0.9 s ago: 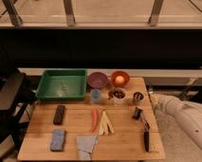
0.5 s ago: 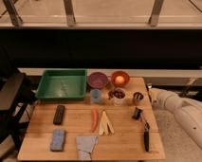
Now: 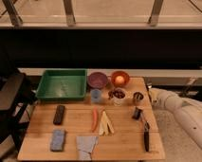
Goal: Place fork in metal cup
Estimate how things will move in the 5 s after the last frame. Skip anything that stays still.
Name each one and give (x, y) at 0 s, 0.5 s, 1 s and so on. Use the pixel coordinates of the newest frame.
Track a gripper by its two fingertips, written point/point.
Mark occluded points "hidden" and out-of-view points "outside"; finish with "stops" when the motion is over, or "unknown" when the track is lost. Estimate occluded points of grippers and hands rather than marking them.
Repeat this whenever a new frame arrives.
metal fork: (150, 91) (150, 84) (147, 80) (142, 78) (140, 80) (138, 82) (137, 84) (136, 88) (136, 90) (136, 91) (136, 92)
robot's right gripper: (152, 90)/(154, 89) (152, 82)/(153, 81) (150, 77)/(151, 77) (144, 76)/(145, 76) (141, 76)/(142, 75) (141, 77)/(142, 77) (139, 81)/(140, 81) (138, 85)/(139, 84) (138, 88)/(138, 87) (135, 89)/(141, 88) (132, 90)/(145, 88)

